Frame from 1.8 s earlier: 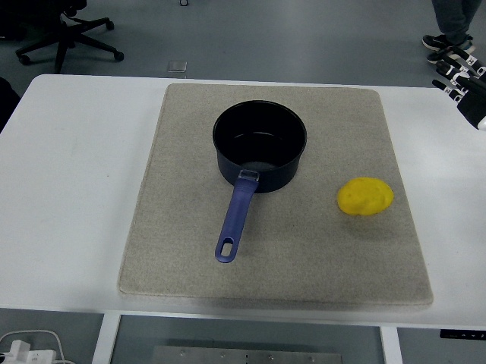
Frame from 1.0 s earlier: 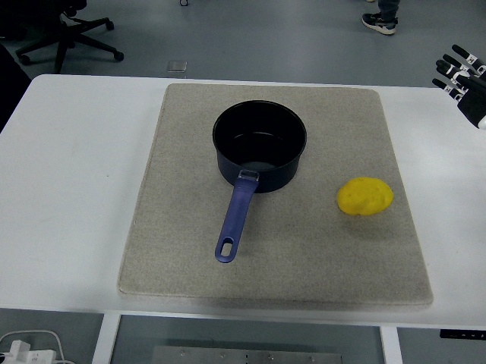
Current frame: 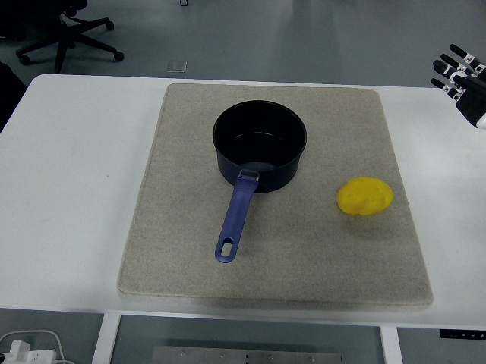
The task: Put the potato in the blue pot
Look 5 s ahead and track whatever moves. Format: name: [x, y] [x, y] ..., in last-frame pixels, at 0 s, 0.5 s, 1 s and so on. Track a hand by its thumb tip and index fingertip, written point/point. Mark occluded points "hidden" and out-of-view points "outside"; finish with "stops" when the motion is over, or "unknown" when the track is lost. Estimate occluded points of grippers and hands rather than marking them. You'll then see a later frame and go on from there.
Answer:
yellow potato: [364, 196] [364, 196] [364, 196] [364, 196] [364, 196] [364, 196] [364, 196] [364, 196] [367, 199] [369, 198] [375, 181]
five-fingered robot hand: [434, 62]/[451, 46] [440, 75]/[454, 46] [445, 98]/[453, 54] [445, 155]/[435, 95] [411, 181]/[385, 125] [383, 202]/[351, 152] [374, 211]/[343, 164] [372, 216]/[341, 169] [369, 220]/[341, 184] [369, 219]/[343, 188] [374, 202]/[348, 170]

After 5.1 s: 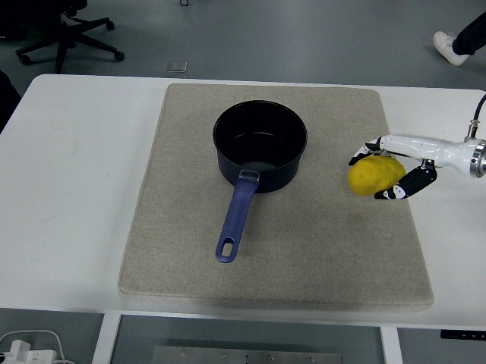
yellow potato: [377, 175] [399, 95] [340, 84] [276, 92] [239, 120] [247, 125] [251, 128] [263, 144] [271, 149] stops
five-fingered robot hand: [375, 196]/[349, 164] [395, 120]/[369, 83] [339, 108]/[309, 72] [278, 115]/[247, 82] [242, 140]/[214, 109] [250, 144]/[223, 108] [252, 135]/[220, 90] [268, 86]/[256, 36] outside outside [428, 39]/[451, 14]

